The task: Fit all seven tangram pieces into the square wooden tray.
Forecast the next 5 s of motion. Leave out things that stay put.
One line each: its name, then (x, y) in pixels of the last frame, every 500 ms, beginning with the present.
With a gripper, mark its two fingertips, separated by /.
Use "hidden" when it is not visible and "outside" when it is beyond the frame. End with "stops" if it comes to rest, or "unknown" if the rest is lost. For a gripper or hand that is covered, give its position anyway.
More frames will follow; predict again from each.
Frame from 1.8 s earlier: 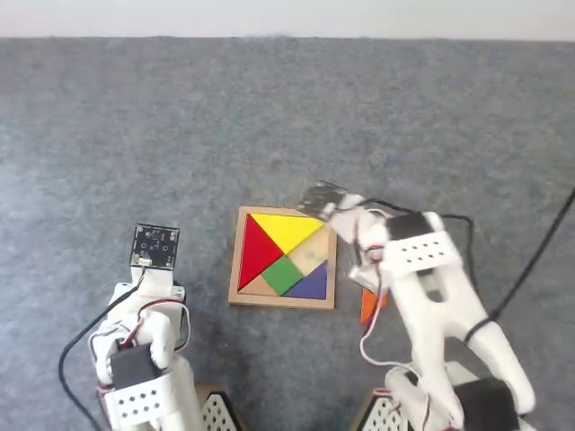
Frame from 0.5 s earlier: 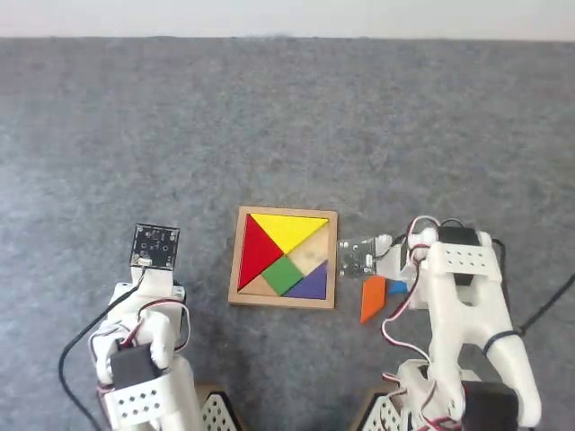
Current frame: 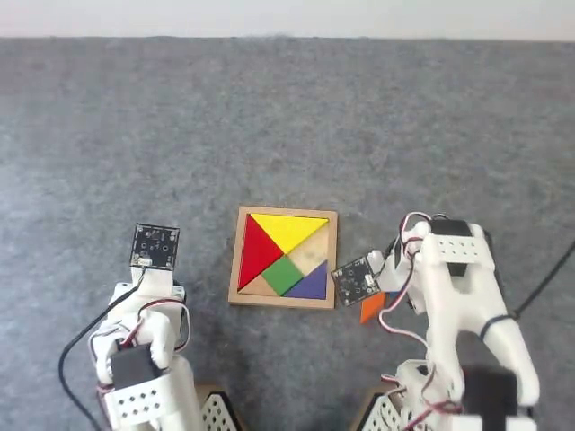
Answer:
small blue triangle piece: (396, 275) (396, 272) (396, 270) hidden hidden hidden (373, 251) (315, 252) (305, 255) stops
right gripper: (414, 297)/(407, 268) (412, 287)/(410, 262) (406, 279)/(411, 258) (396, 273)/(410, 257) (394, 268)/(409, 254) (396, 260)/(411, 247) (362, 254)/(378, 242) (304, 255)/(319, 243) (295, 259)/(310, 246) (302, 251)/(316, 240) (304, 251)/(317, 241)

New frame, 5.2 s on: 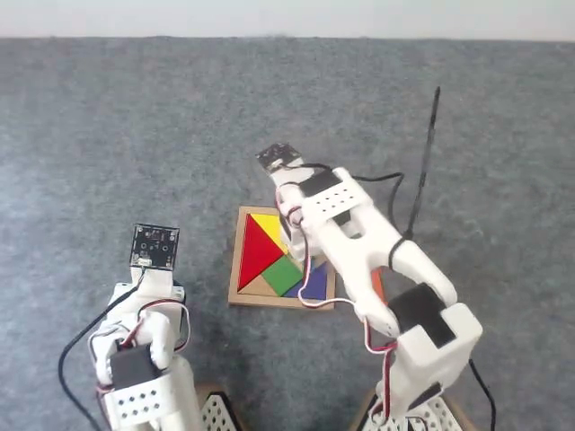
orange parallelogram piece: (372, 296) (372, 296) (372, 296) (372, 296) (372, 296) (372, 296) (372, 296) hidden (387, 289) (342, 263) (314, 249)
right gripper: (302, 254)/(315, 244) (326, 269)/(341, 257) (351, 284)/(367, 270) (365, 294)/(382, 280) (363, 299)/(384, 283) (361, 303)/(385, 286) (360, 305)/(385, 287) (365, 304)/(384, 288) (376, 292)/(396, 282) (332, 263)/(352, 256) (303, 248)/(324, 243)

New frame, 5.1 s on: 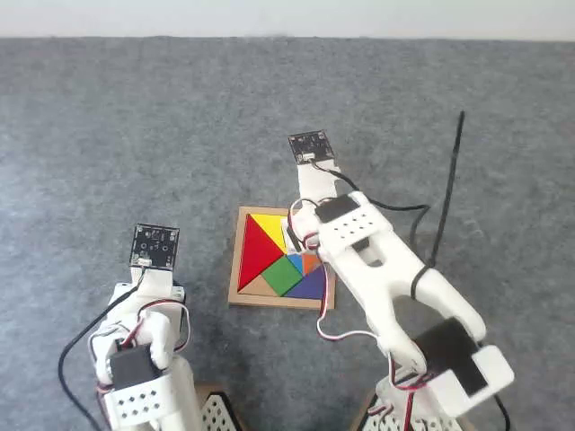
right gripper: (302, 250)/(323, 244) (307, 247)/(328, 243) (308, 247)/(330, 242) (312, 246)/(331, 240) (311, 249)/(328, 241) (308, 252)/(323, 243) (317, 249)/(331, 242) (328, 246)/(340, 241) (329, 248)/(340, 243) (354, 240)/(363, 237) (370, 231)/(379, 229)

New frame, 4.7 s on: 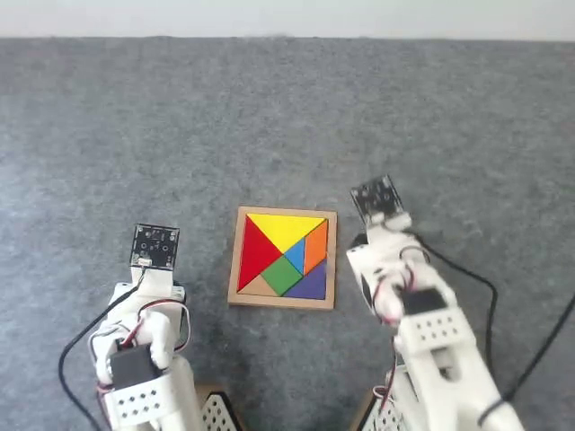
right gripper: (364, 237)/(373, 234) (375, 227)/(383, 225) (383, 258)/(391, 256) (389, 283)/(397, 280) stops

